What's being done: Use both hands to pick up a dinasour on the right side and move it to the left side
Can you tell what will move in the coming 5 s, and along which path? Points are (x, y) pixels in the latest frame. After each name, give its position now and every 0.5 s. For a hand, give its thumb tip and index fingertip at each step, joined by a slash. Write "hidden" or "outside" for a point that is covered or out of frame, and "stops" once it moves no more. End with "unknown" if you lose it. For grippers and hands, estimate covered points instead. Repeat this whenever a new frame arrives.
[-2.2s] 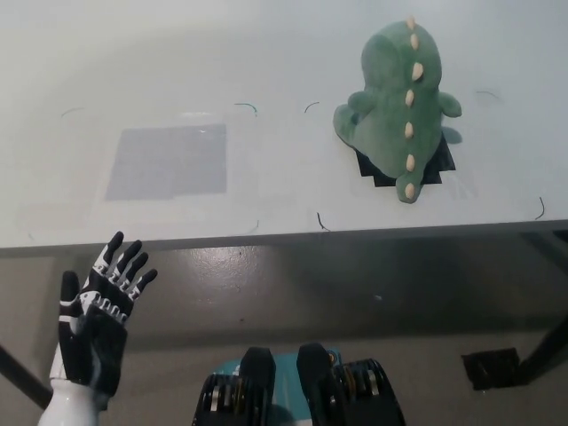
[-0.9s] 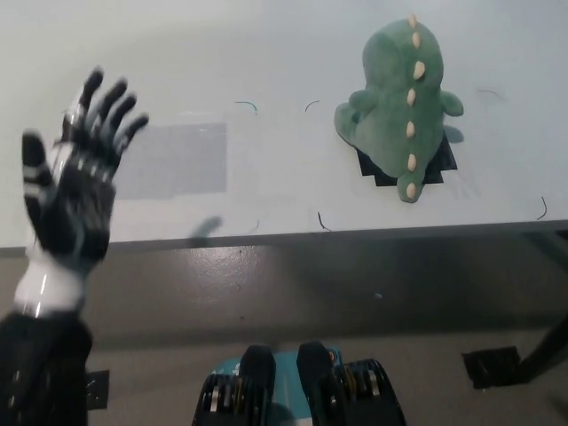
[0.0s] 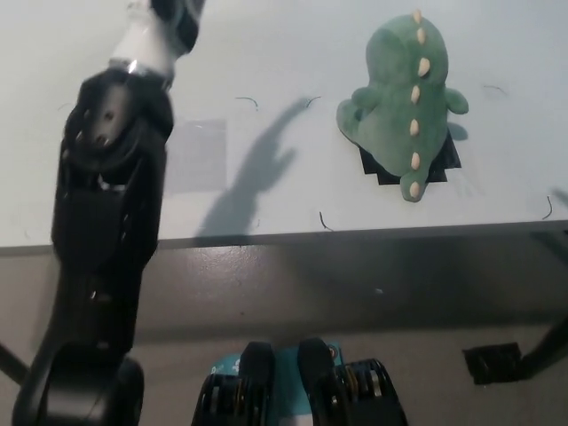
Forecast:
left robot hand: outside outside outside outside (315, 0)/(323, 19) (313, 19)/(320, 45) (312, 48)/(318, 79) (311, 74)/(318, 102) (311, 76)/(319, 103) (335, 73)/(342, 102) (356, 66)/(359, 100)
right robot hand: outside outside outside outside (494, 32)/(531, 14) (488, 71)/(523, 44) (485, 94)/(518, 68) (482, 110)/(515, 83) (477, 113)/(506, 90) (438, 115)/(467, 91) (421, 110)/(457, 90)

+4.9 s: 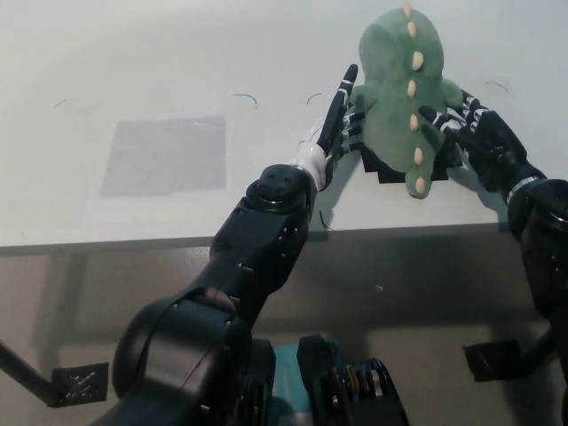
green plush dinosaur: (403, 99) (407, 97) (406, 97) (381, 97) (344, 100) (304, 104) (260, 110) (216, 109) (188, 108) (182, 109) (181, 117)
left robot hand: (354, 67)/(357, 100) (362, 66)/(365, 99) (364, 67)/(365, 99) (339, 69)/(340, 101) (297, 77)/(301, 104) (249, 87)/(259, 108) (203, 105)/(213, 120) (159, 110)/(171, 124) (130, 118)/(144, 129) (122, 118)/(136, 130) (123, 126)/(136, 137)
right robot hand: (422, 110)/(456, 90) (420, 110)/(458, 90) (419, 108)/(457, 90) (385, 119)/(428, 90) (343, 131)/(388, 97) (303, 138)/(350, 105) (264, 139)/(308, 106) (224, 142)/(270, 95) (201, 149)/(246, 93) (198, 159)/(240, 99) (196, 160)/(234, 101)

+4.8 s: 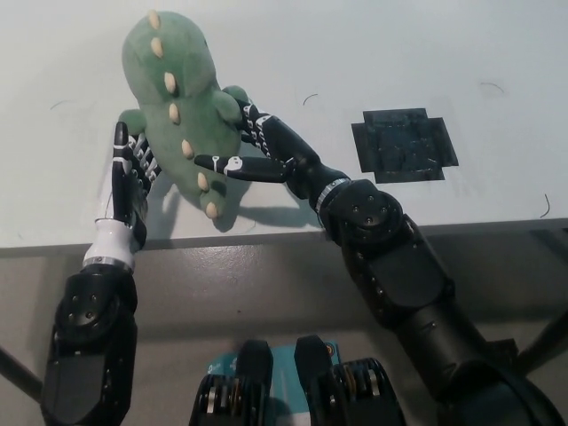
green plush dinosaur: (180, 114) (181, 121) (187, 117) (211, 96) (221, 88) (223, 89) stops
left robot hand: (122, 124)/(135, 135) (124, 129)/(137, 141) (123, 120)/(138, 132) (92, 103)/(112, 107) (51, 96)/(74, 92) (12, 139)/(30, 124) (9, 183)/(21, 151) (53, 218)/(87, 186) (94, 240)/(126, 199) (101, 246)/(134, 202) (94, 242)/(128, 198)
right robot hand: (196, 160)/(235, 100) (195, 161)/(233, 103) (206, 146)/(236, 98) (259, 128)/(286, 79) (296, 118)/(322, 65) (379, 101)/(406, 45) (466, 121)/(494, 53) (520, 186)/(550, 109) outside outside outside

